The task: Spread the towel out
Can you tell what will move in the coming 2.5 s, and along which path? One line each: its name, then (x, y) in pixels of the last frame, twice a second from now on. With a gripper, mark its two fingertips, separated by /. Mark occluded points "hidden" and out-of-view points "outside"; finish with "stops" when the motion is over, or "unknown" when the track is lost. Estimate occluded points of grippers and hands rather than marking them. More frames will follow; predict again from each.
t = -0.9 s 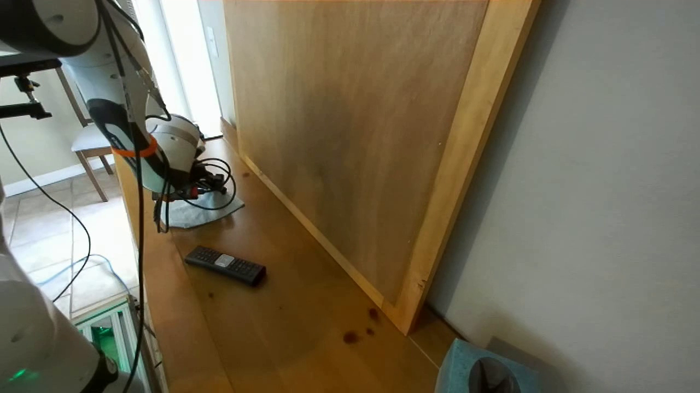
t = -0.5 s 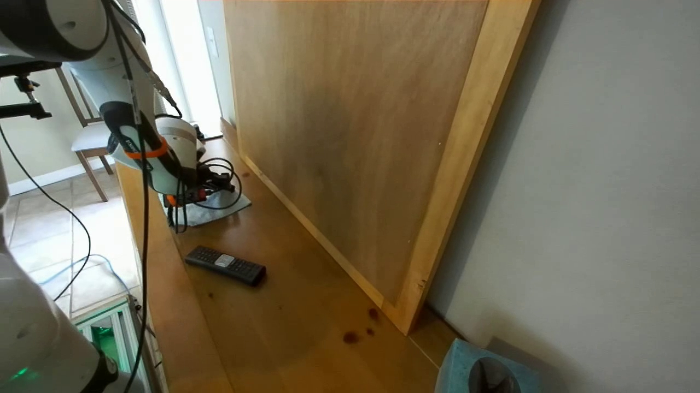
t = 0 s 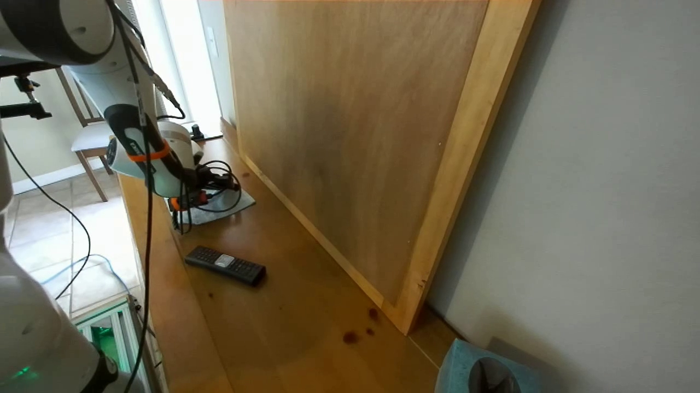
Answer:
gripper: (236, 188)/(235, 188) (220, 183)/(220, 183) (197, 158)/(197, 158) (179, 170)/(178, 170) (161, 170)/(151, 167) (137, 168)/(120, 159)

